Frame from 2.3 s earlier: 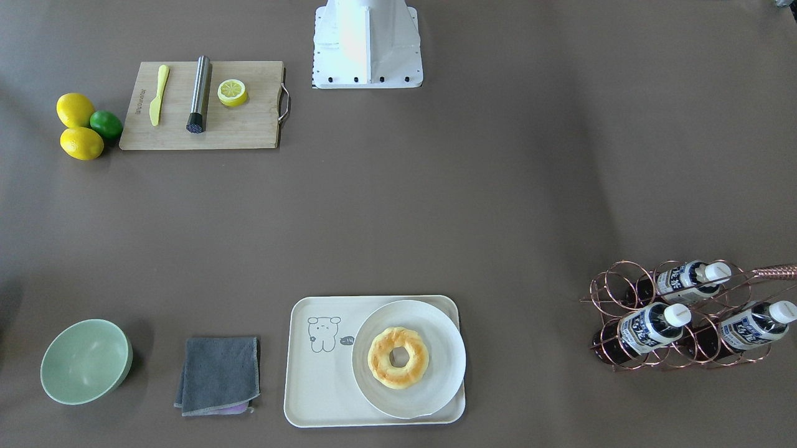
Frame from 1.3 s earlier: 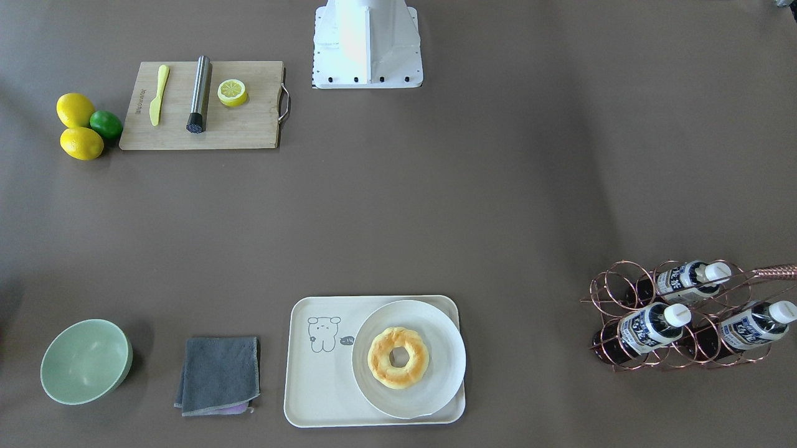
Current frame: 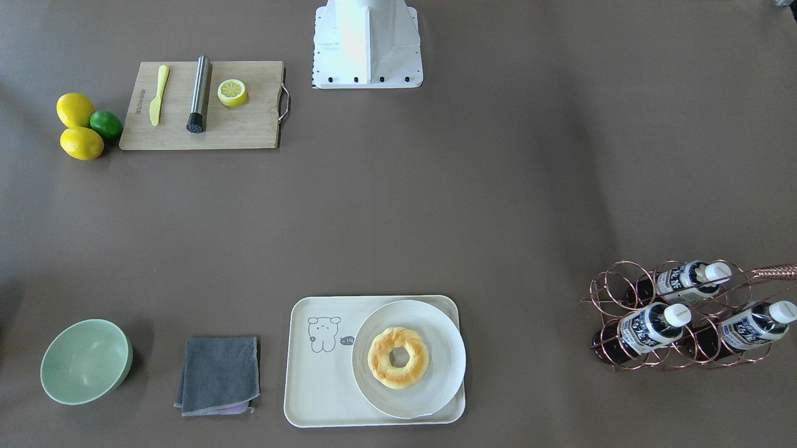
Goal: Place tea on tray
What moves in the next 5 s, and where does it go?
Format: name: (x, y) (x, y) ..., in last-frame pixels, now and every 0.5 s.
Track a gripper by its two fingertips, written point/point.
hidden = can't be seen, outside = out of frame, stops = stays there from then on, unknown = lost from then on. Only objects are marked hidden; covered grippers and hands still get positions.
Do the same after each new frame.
robot's left gripper: outside outside outside outside outside (787, 234)/(737, 228) (733, 239)/(683, 234) (725, 248)/(674, 240) (738, 252)/(692, 246) (744, 262)/(700, 257) (739, 274)/(699, 269)

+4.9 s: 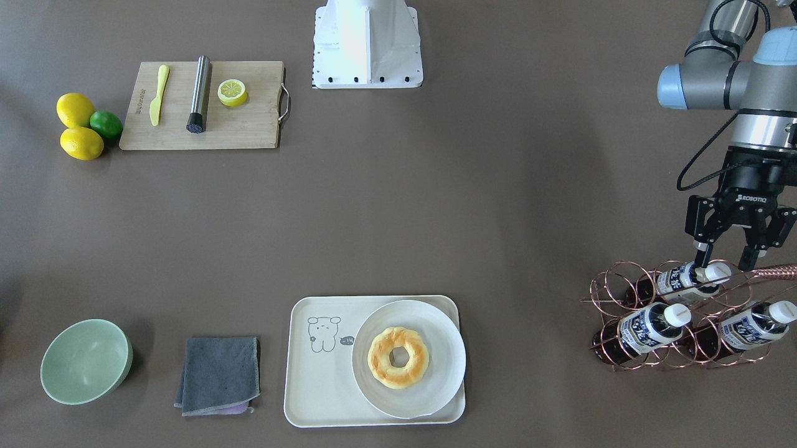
dark tea bottle with white cap: (676, 283) (676, 283) (679, 283) (682, 283) (688, 281) (707, 260) (730, 233) (655, 215) (526, 200) (396, 186) (383, 182)
robot's left gripper: (740, 272)/(699, 267) (736, 279)/(697, 274) (737, 281)/(699, 276) (727, 283)/(707, 280) (740, 280)/(719, 277) (779, 265)/(758, 261) outside (721, 177)/(696, 166) (513, 182)/(490, 172) (400, 164)/(381, 157) (374, 149)/(356, 142)

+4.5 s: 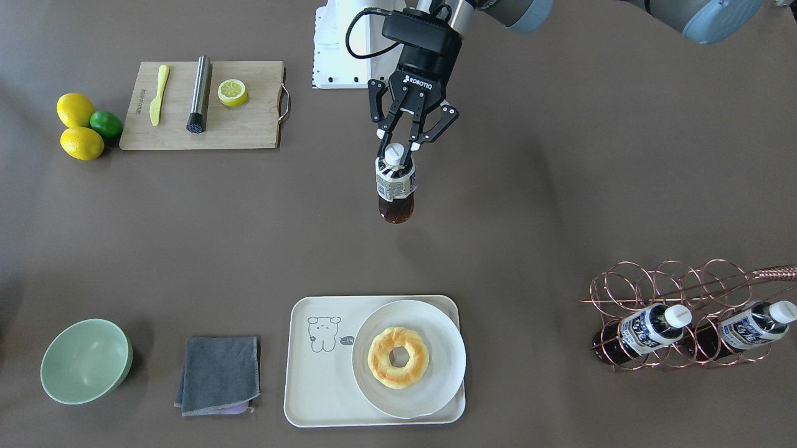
dark tea bottle with white cap: (395, 185) (382, 182) (370, 178) (371, 182) (373, 186) (369, 191) (362, 197) stops
robot's left gripper: (400, 164)/(381, 157) (374, 149)/(356, 142) (371, 152)/(353, 145) (377, 158)/(359, 151) (377, 164)/(359, 157) (386, 165)/(352, 150) (402, 152)/(351, 130) (503, 188)/(452, 163) (673, 180)/(625, 157) (778, 158)/(734, 145) outside/(771, 137)
robot's right gripper: outside outside outside outside outside outside outside outside outside (20, 160)/outside (213, 147)/(160, 165)

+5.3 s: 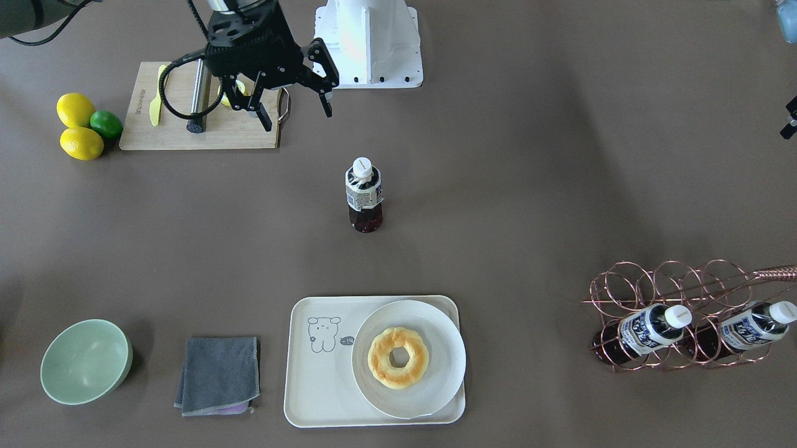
robot's right gripper: (304, 123)/(249, 139) (359, 121)/(304, 130) (384, 141)/(330, 146) (385, 153)/(339, 156) (382, 157)/(338, 160) (379, 159)/(339, 162) (383, 171)/(345, 174) (379, 172)/(343, 175) stops

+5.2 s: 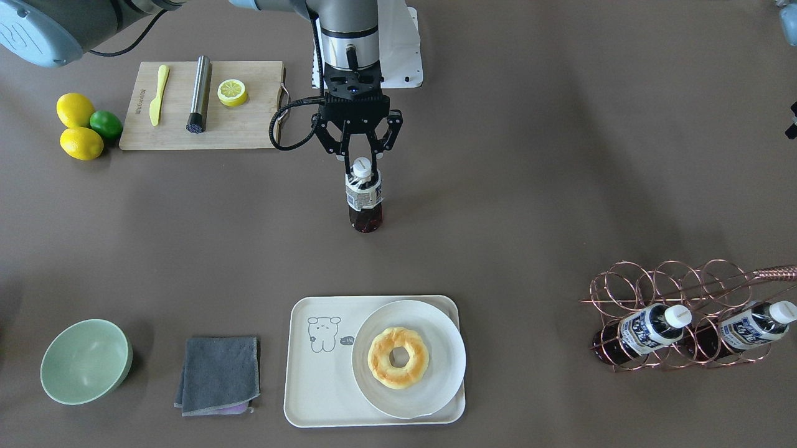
dark tea bottle with white cap: (364, 197) (341, 241) (319, 285) (300, 326) (309, 339) (317, 337) stops
robot's right gripper: (376, 170)/(348, 172) (371, 170)/(352, 172) (336, 206)/(314, 206) (304, 310)/(281, 311) (308, 333)/(285, 334) (321, 327)/(298, 327) (323, 324)/(300, 325) (337, 323)/(283, 326) (254, 335)/(187, 336) (36, 273)/outside outside

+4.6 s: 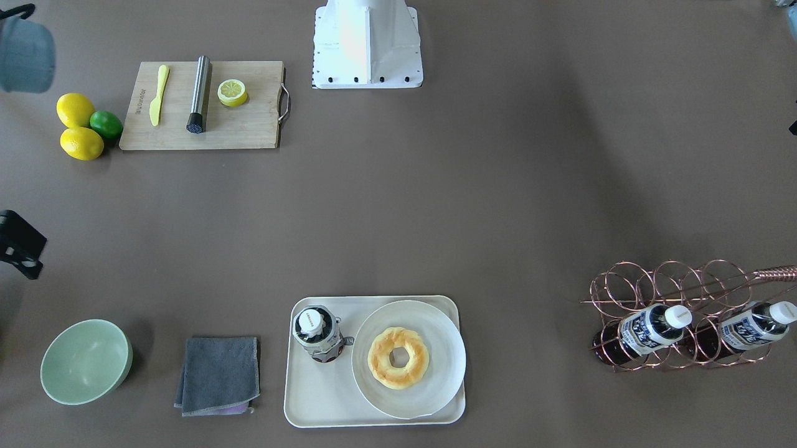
robot's left gripper: outside/(788, 131) outside/(786, 132) outside/(784, 134) outside outside outside outside stops

